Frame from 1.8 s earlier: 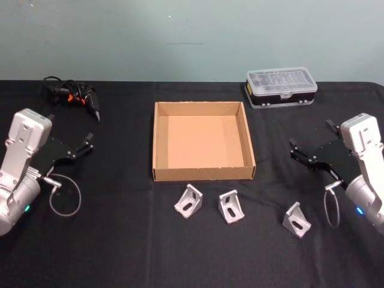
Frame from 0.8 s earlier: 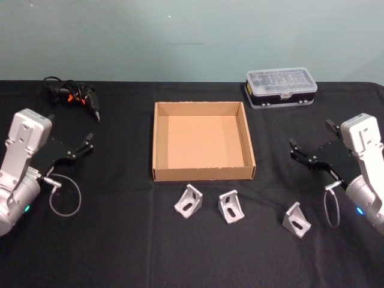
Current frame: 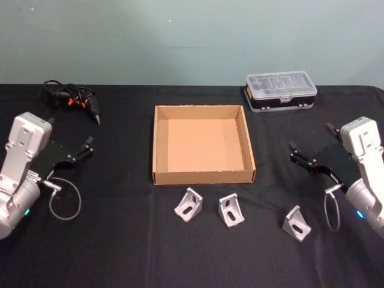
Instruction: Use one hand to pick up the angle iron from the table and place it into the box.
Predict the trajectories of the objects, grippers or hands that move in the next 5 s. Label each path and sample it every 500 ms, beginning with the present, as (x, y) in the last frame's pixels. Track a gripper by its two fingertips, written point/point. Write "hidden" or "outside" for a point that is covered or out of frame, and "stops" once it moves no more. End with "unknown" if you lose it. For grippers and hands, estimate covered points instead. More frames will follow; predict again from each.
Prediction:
robot's right gripper: (293, 143)/(327, 125) (293, 143)/(327, 125) (293, 141)/(328, 123) (298, 141)/(333, 118) (295, 154)/(329, 127) (287, 194)/(317, 172) (285, 213)/(313, 191) (282, 221)/(309, 198) (281, 225)/(307, 202) (279, 226)/(305, 203) (278, 225)/(299, 207)

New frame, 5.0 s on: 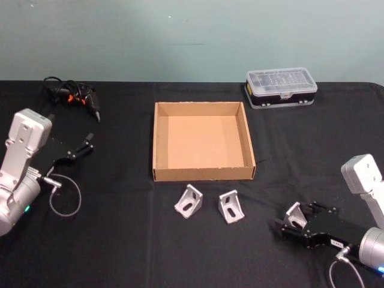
silver angle bracket: (296, 221) (296, 218) (275, 190) (255, 161) (237, 138) (231, 137) (227, 138) (226, 144) (226, 149) stops
robot's right gripper: (278, 225)/(299, 207) (283, 220)/(295, 210) (279, 203)/(292, 192) (248, 160)/(262, 149) (225, 134)/(238, 125) (219, 134)/(231, 125) (215, 138)/(227, 130) (215, 141)/(228, 132) (212, 141)/(237, 124) (218, 136)/(247, 116) (223, 163)/(253, 141)

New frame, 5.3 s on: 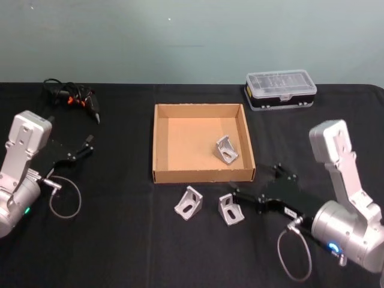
silver angle bracket: (231, 208) (231, 208) (231, 208) (231, 208) (231, 208) (232, 207) (231, 201) (224, 175) (217, 148) (201, 138) (196, 139)
robot's right gripper: (231, 187)/(262, 166) (227, 205)/(257, 187) (218, 210)/(247, 191) (212, 211)/(241, 192) (209, 209)/(238, 191) (215, 206)/(233, 194) (219, 206)/(233, 196) (215, 181)/(230, 171) (202, 147)/(216, 136) (188, 137)/(201, 126) (185, 142)/(197, 132)

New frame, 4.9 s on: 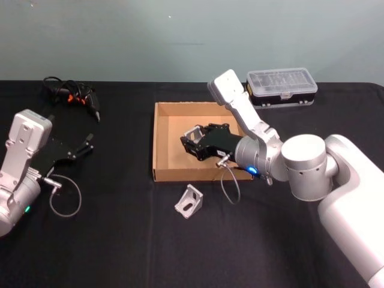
silver angle bracket: (196, 139) (197, 142) (197, 152) stops
robot's right gripper: (184, 141)/(197, 131) (185, 145)/(197, 135) (183, 148)/(200, 134) (182, 141)/(208, 120) (185, 145)/(213, 121) (184, 182)/(211, 155) (187, 202)/(213, 177) (185, 203)/(210, 179) (182, 206)/(206, 183) (186, 201)/(201, 188) (194, 198)/(197, 195)

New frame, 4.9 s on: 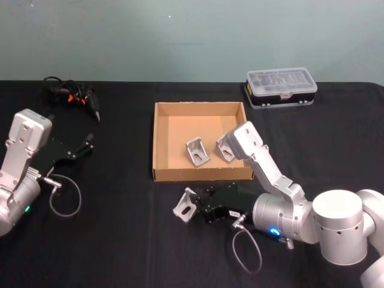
silver angle bracket: (187, 205) (187, 196) (201, 150) (212, 119) (215, 116) (211, 120) (210, 123) (209, 131) (210, 134) stops
robot's right gripper: (193, 198)/(197, 194) (194, 189)/(197, 186) (207, 143)/(209, 140) (223, 108)/(226, 106) (222, 105)/(225, 104) (217, 111)/(220, 109) (214, 117)/(217, 115) (212, 123)/(217, 119) (209, 119)/(226, 107) (209, 117)/(238, 95) (242, 121)/(274, 99)

